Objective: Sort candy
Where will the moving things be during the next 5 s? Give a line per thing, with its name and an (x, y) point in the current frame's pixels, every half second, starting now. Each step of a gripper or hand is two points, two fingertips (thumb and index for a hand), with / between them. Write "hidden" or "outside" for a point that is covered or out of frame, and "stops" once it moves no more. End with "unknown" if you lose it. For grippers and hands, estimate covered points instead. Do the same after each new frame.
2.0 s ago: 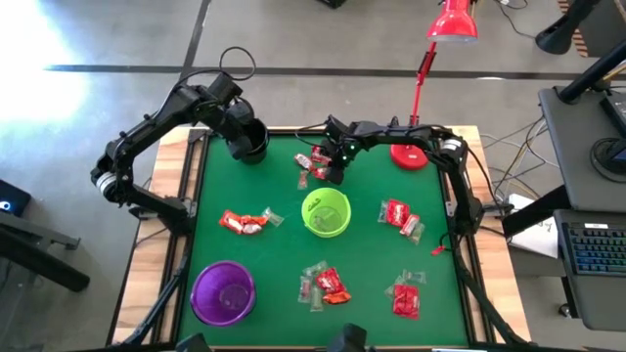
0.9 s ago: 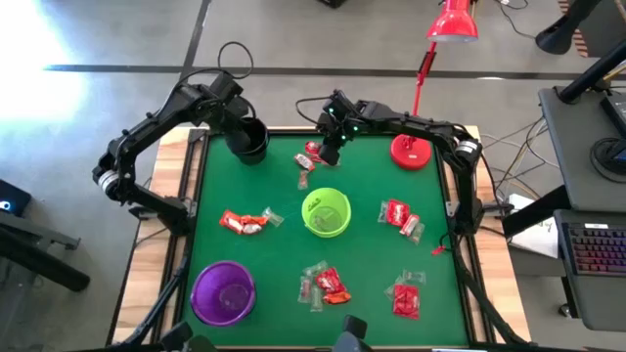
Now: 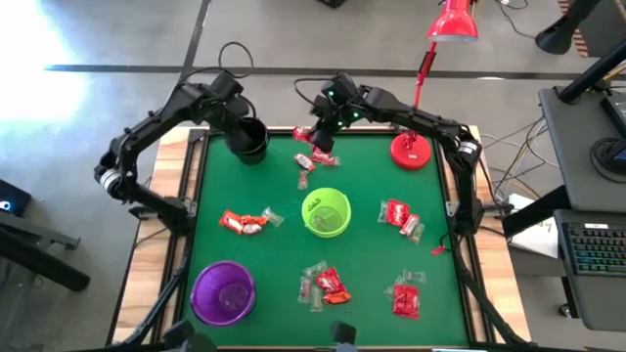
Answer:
red candy packet: (303, 134) (291, 163) (280, 191) (273, 218) (267, 246) (260, 274) stops
robot's left gripper: (235, 127)/(238, 132) (231, 123)/(235, 128) (232, 118)/(236, 123) (234, 117)/(237, 122) (235, 118)/(238, 124) (235, 119)/(238, 125) (234, 120)/(237, 126) (233, 124)/(236, 129) (240, 127)/(242, 132) (249, 133)/(251, 137) (250, 121)/(253, 126)
robot's right gripper: (309, 134)/(309, 134) (297, 160)/(297, 160) (285, 187)/(285, 187) (267, 204)/(267, 204) (252, 227)/(252, 227) (254, 231)/(254, 231) (259, 247)/(259, 240) (261, 252)/(261, 242) (270, 238)/(271, 227) (275, 229)/(275, 218) (278, 226)/(277, 214)

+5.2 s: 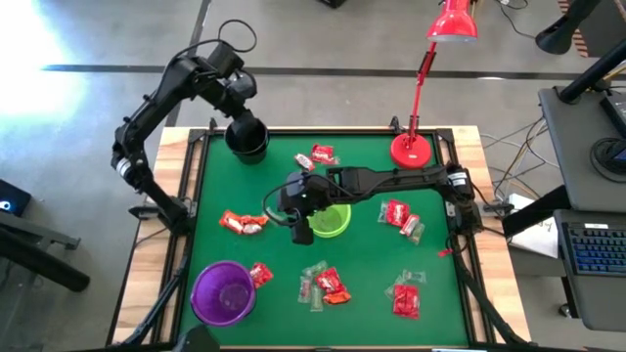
robot's left gripper: (251, 119)/(255, 125) (247, 126)/(252, 132) (250, 114)/(255, 122) (260, 108)/(263, 116) (256, 110)/(260, 117) (258, 147)/(261, 155) (246, 185)/(247, 193) (257, 221)/(260, 229) (262, 228)/(265, 237) (261, 232)/(265, 241) (265, 246)/(269, 254)
robot's right gripper: (280, 223)/(279, 212) (281, 217)/(278, 205) (280, 222)/(277, 212) (288, 221)/(286, 211) (290, 221)/(287, 211) (302, 207)/(302, 197) (311, 201)/(311, 191) (319, 194)/(320, 184) (333, 182)/(336, 171) (344, 173)/(348, 162) (351, 174)/(354, 163)

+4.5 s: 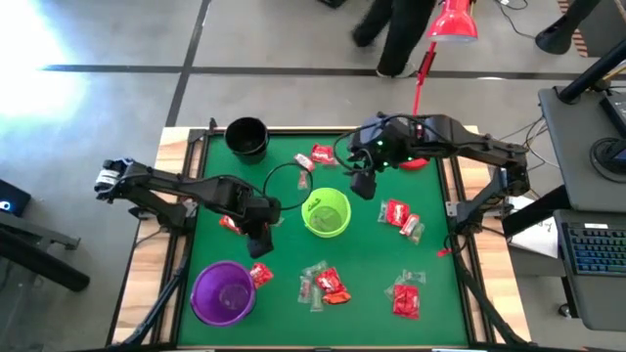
red candy packet: (260, 274) (260, 274) (260, 274) (260, 274) hidden (257, 277) hidden (254, 280) (255, 280) (254, 278) (246, 281)
robot's left gripper: (261, 232)/(265, 241) (265, 246)/(269, 254) (261, 252)/(265, 261) (256, 259)/(261, 267) (251, 264)/(256, 272) (254, 266)/(259, 274) (250, 270)/(254, 278) (253, 274)/(256, 282) (261, 273)/(261, 274) (261, 273)/(261, 273) (256, 274)/(256, 274)
robot's right gripper: (344, 173)/(348, 162) (351, 174)/(354, 163) stops

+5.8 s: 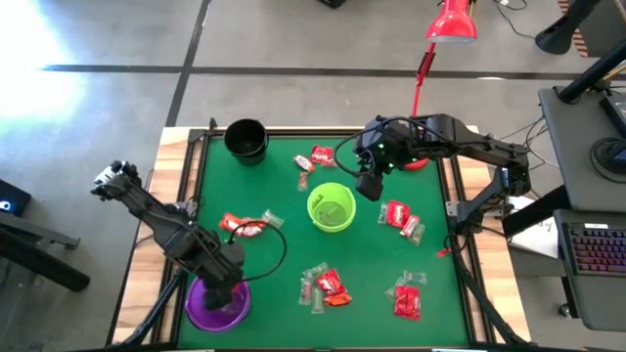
robot's left gripper: (220, 278)/(220, 281) (227, 253)/(229, 262) (232, 200)/(237, 209) (218, 163)/(224, 170) (206, 146)/(213, 153) (207, 154)/(214, 163) (226, 171)/(231, 180) (237, 191)/(238, 200) (250, 205)/(249, 214) (251, 211)/(251, 219) (252, 213)/(251, 221)
robot's right gripper: (354, 176)/(358, 166) (355, 178)/(358, 168) (374, 190)/(378, 180) (381, 196)/(388, 188) (390, 200)/(400, 194) (381, 196)/(391, 192) (374, 195)/(384, 192) (374, 198)/(384, 194) (374, 204)/(383, 199) stops

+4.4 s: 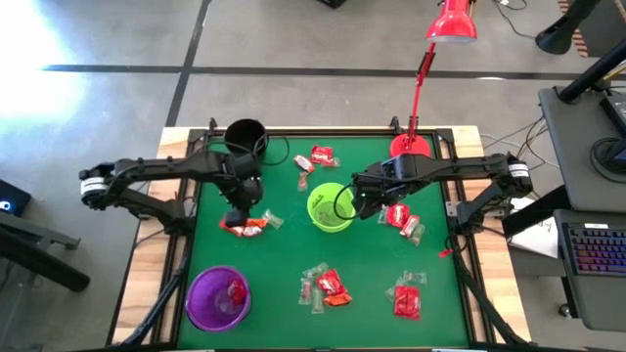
orange wrapped candy: (253, 222) (253, 222) (253, 223) (252, 222) (252, 220) (252, 220) (251, 220) (254, 213) (257, 190) (250, 155) (244, 145)
gloved human hand: outside outside outside outside outside (17, 120)/(22, 109) (34, 37)/(40, 26) outside outside outside outside
robot's left gripper: (252, 209)/(251, 218) (250, 213)/(250, 221) (252, 215)/(251, 223) (251, 216)/(250, 222) (250, 219)/(250, 219) (249, 219)/(249, 219) (249, 219)/(249, 219) (253, 213)/(253, 213) (256, 189)/(256, 189) (248, 152)/(248, 152) (239, 145)/(239, 145)

